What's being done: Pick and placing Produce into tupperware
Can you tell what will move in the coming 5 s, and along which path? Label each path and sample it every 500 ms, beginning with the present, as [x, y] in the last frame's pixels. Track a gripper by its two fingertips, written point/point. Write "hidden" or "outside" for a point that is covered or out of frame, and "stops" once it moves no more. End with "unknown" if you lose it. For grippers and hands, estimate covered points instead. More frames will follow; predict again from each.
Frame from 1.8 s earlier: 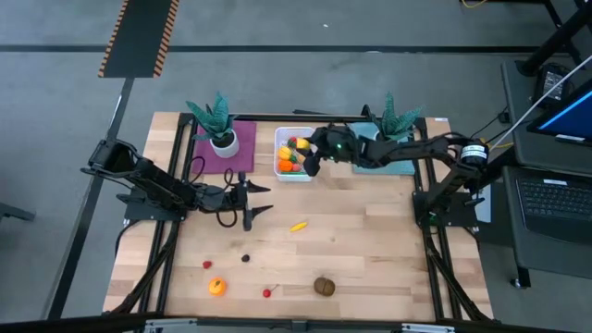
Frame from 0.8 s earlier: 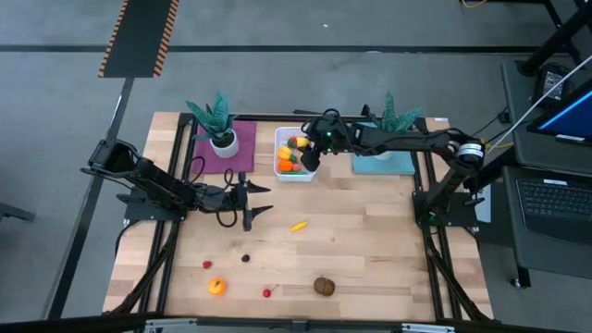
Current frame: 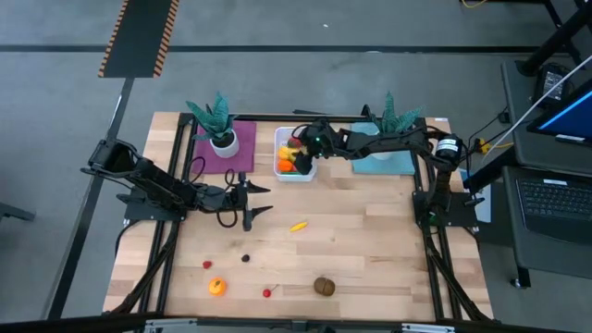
robot's left gripper: [271, 191]/[273, 206] [271, 192]/[273, 207] [270, 208]/[269, 224] [265, 225]/[260, 242] [265, 240]/[258, 256] [249, 251]/[244, 268] [232, 268]/[229, 284] [223, 279]/[224, 296] [217, 280]/[221, 297] [213, 292]/[215, 309] [216, 293]/[218, 311]
robot's right gripper: [294, 154]/[301, 143] [293, 152]/[300, 141] [309, 172]/[314, 159] [335, 208]/[334, 191] [337, 216]/[335, 199] stops

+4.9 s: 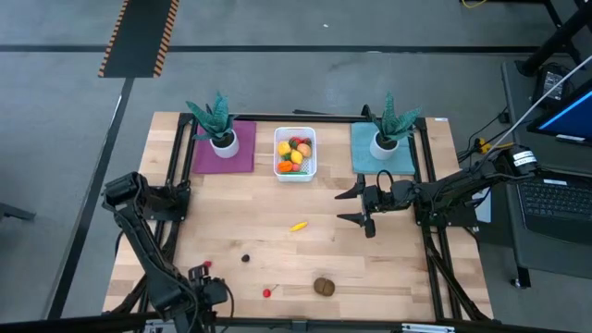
robot's left gripper: [215, 294]/[216, 312] [218, 281]/[223, 297] [216, 278]/[222, 292] [214, 281]/[220, 295] stops

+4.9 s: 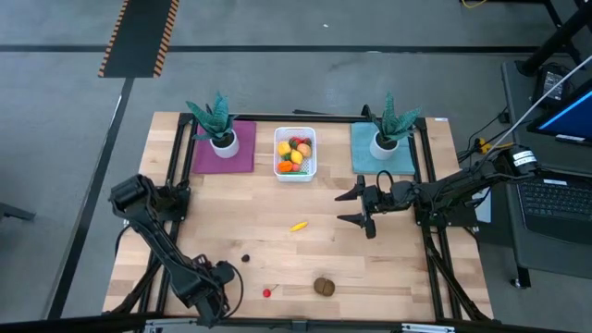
orange: hidden hidden hidden hidden hidden hidden hidden [225, 265] [240, 245] [249, 222] [249, 217]
robot's left gripper: [212, 278]/[221, 297] [211, 279]/[219, 298] [208, 280]/[217, 299] [209, 280]/[218, 298] [210, 282]/[217, 295] [210, 281]/[217, 295] [211, 275]/[218, 289] [226, 258]/[232, 273] [244, 237]/[250, 253] [250, 212]/[259, 226] [249, 212]/[258, 225]

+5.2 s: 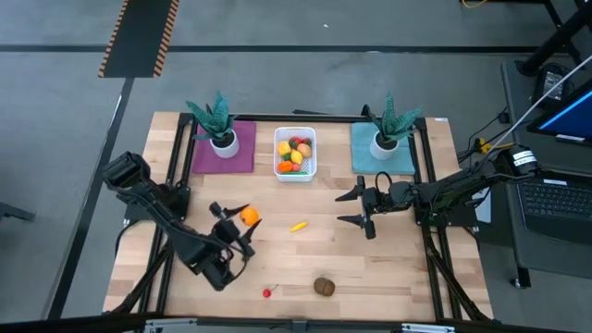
orange: [250, 216] [258, 202] [276, 199] [289, 191] [292, 177] [293, 158] [293, 151] [292, 149] [290, 147] [292, 148] [297, 155]
robot's left gripper: [251, 205]/[261, 218] [254, 187]/[266, 197] [279, 191]/[288, 204] [291, 182]/[298, 196] [296, 168]/[302, 181] [296, 148]/[303, 161] [296, 141]/[303, 154] [299, 139]/[306, 152] [293, 141]/[297, 154] [293, 144]/[297, 157] [300, 152]/[303, 164]

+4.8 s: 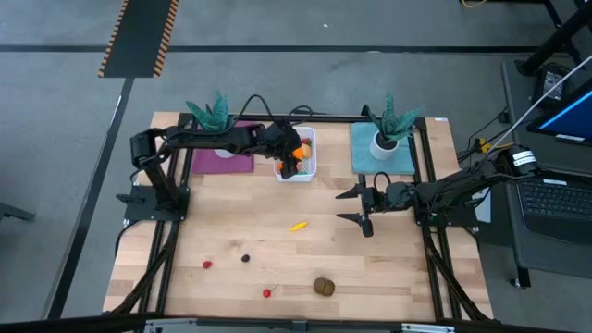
orange: [295, 152] [299, 160] [305, 165] stops
robot's left gripper: [297, 148]/[300, 160] [300, 154]/[303, 168] [302, 154]/[304, 169] [293, 170]/[294, 187] [262, 191]/[262, 210] [254, 205]/[252, 225] [245, 220]/[242, 239] [249, 235]/[249, 254] [246, 248]/[247, 266] stops

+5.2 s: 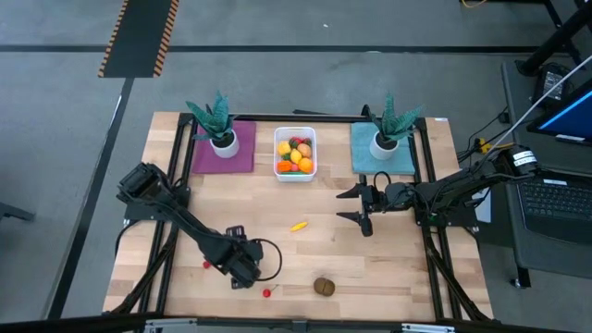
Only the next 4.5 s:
blackberry: hidden hidden hidden hidden hidden hidden hidden [274, 256] [276, 230] [278, 209]
robot's left gripper: [246, 249]/[248, 266] [245, 250]/[247, 267] [247, 255]/[249, 265] [249, 256]/[250, 261] [247, 258]/[248, 263] [242, 253]/[242, 258] [250, 242]/[250, 248] [279, 254]/[278, 259] [278, 238]/[277, 243] [283, 198]/[284, 203]

